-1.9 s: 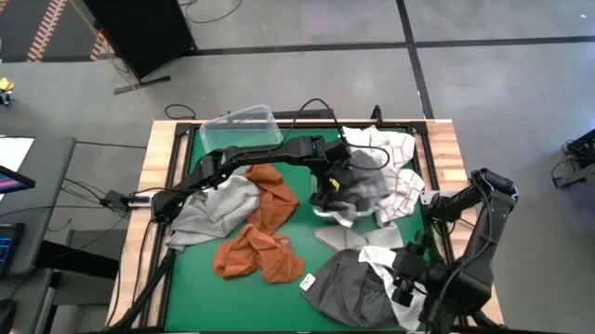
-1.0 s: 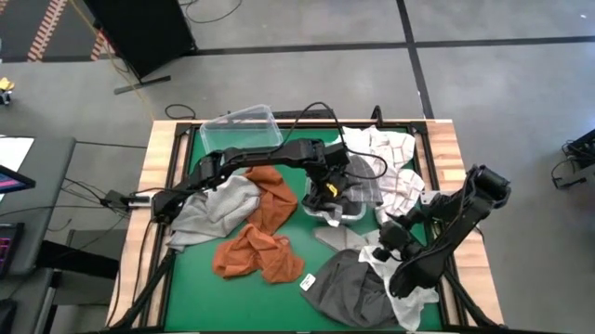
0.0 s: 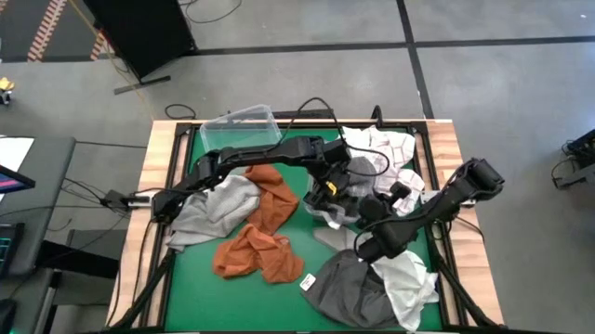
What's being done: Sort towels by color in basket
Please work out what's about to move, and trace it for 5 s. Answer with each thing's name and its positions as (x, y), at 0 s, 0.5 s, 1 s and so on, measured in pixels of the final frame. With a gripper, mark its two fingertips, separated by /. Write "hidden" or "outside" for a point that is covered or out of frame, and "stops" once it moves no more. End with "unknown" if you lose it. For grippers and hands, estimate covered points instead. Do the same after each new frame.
orange towel: (258, 255) (258, 255) (258, 255) (258, 255) (258, 255) (258, 255) (258, 255) (258, 255) (263, 257) (272, 259) (278, 256)
robot's left gripper: (343, 188)/(333, 201) (342, 163)/(333, 179) (278, 115)/(275, 138) (252, 142)/(249, 161) (248, 170)/(246, 187) (244, 187)/(241, 203) (246, 217)/(240, 232) (260, 238)/(251, 257) (263, 240)/(255, 259) (265, 251)/(265, 252) (278, 238)/(277, 239)
robot's right gripper: (371, 187)/(372, 187) (368, 180)/(368, 180) (345, 177)/(345, 177) (339, 183)/(339, 183) (334, 200)/(335, 200) (334, 203)/(335, 201) (333, 203)/(336, 191) (340, 208)/(340, 192) (343, 213)/(343, 196) (345, 218)/(344, 201) (351, 231)/(350, 214)

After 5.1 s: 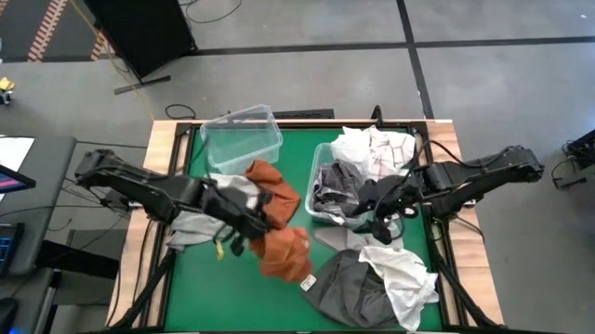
orange towel: (282, 252) (314, 195) (335, 182) (347, 179) (346, 187) (345, 187) (344, 186) (342, 185) (341, 188) (337, 187) (335, 185)
robot's left gripper: (282, 229)/(281, 230) (304, 170)/(304, 171) (329, 148)/(329, 149) (341, 166)/(341, 167) (340, 179)/(339, 180) (338, 175)/(335, 183) (334, 163)/(328, 178) (339, 178)/(330, 193) (350, 188)/(344, 201) (342, 196)/(336, 207) (345, 178)/(340, 192)
robot's right gripper: (353, 233)/(352, 216) (362, 239)/(365, 222) (371, 251)/(375, 234) (373, 252)/(376, 235) (370, 255)/(374, 238) stops

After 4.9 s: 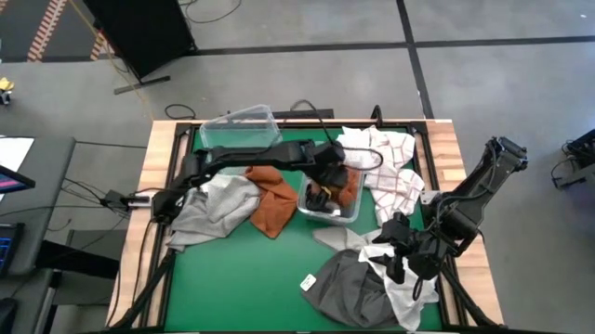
rust brown towel: (273, 198) (273, 198) (273, 198) (273, 198) (273, 198) (273, 201) (274, 203) (276, 206) (279, 205) (294, 189) (326, 184)
robot's left gripper: (345, 184)/(340, 196) (320, 159)/(314, 174) (274, 176)/(269, 190) (265, 195)/(262, 207) (271, 190)/(269, 203) (274, 184)/(271, 202) (274, 191)/(272, 207) (273, 205)/(273, 206) (279, 195)/(279, 196) (299, 175)/(299, 175) (320, 169)/(320, 169)

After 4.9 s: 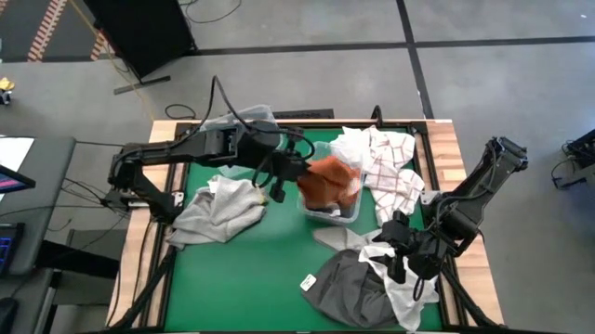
dark gray towel with tag: (352, 289) (352, 289) (352, 289) (352, 289) (352, 289) (352, 289) (352, 289) (352, 289) (352, 289) (345, 280) (338, 270)
white towel: (403, 282) (403, 282) (403, 282) (403, 282) (403, 282) (403, 282) (403, 282) (403, 282) (403, 282) (398, 276) (393, 271)
robot's left gripper: (318, 169)/(318, 170) (328, 172)/(328, 172) (338, 182)/(338, 182) (329, 192)/(329, 192) (338, 187)/(334, 194) (334, 174)/(326, 187) (319, 156)/(312, 172) (286, 165)/(280, 181) (268, 182)/(264, 198) (256, 210)/(251, 225) (255, 231)/(250, 245)
robot's right gripper: (370, 259)/(373, 241) (370, 259)/(373, 241) (371, 261)/(374, 242) (369, 262)/(372, 243) (368, 261)/(372, 242) (368, 261)/(371, 242) (368, 263)/(370, 244) (365, 287)/(364, 266) (355, 319)/(354, 299) (354, 322)/(355, 303) (350, 304)/(353, 287)

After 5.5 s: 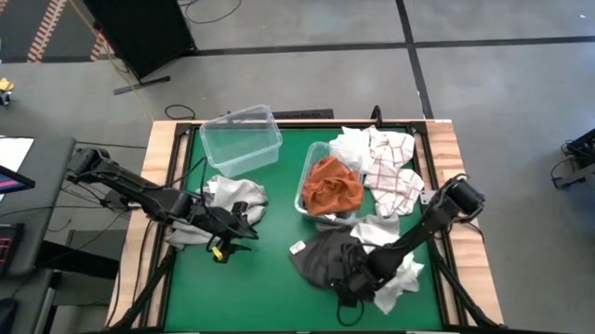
dark gray towel with tag: (331, 261) (319, 250) (312, 248) (313, 214) stops
white towel: (389, 265) (376, 264) (370, 264) stops
robot's right gripper: (335, 273)/(336, 265) (315, 264)/(315, 262) (305, 233)/(305, 231) (320, 167)/(320, 165) (322, 191)/(322, 188) (322, 200)/(323, 197) (329, 191)/(332, 179) (336, 224)/(335, 208) (328, 288)/(323, 270) (325, 291)/(320, 275) (327, 277)/(322, 263)

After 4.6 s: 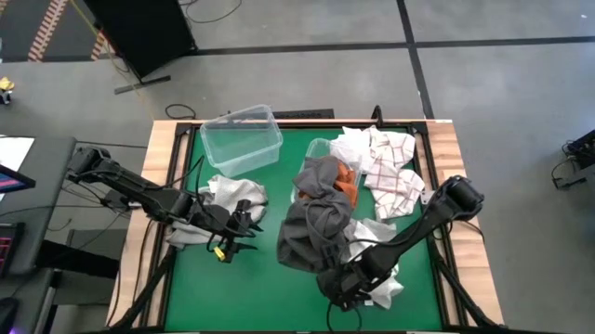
dark gray towel with tag: (315, 218) (315, 218) (315, 217) (315, 216) (315, 211) (318, 194) (322, 186) (324, 187) (323, 189) stops
robot's right gripper: (325, 286)/(320, 271) (328, 275)/(323, 262) (324, 263)/(322, 254) (317, 255)/(317, 254) (324, 214)/(324, 214) (338, 155)/(338, 154) (344, 155)/(344, 154) (338, 180)/(338, 180) (335, 186)/(335, 184) (334, 176)/(338, 167) (319, 185)/(321, 172)

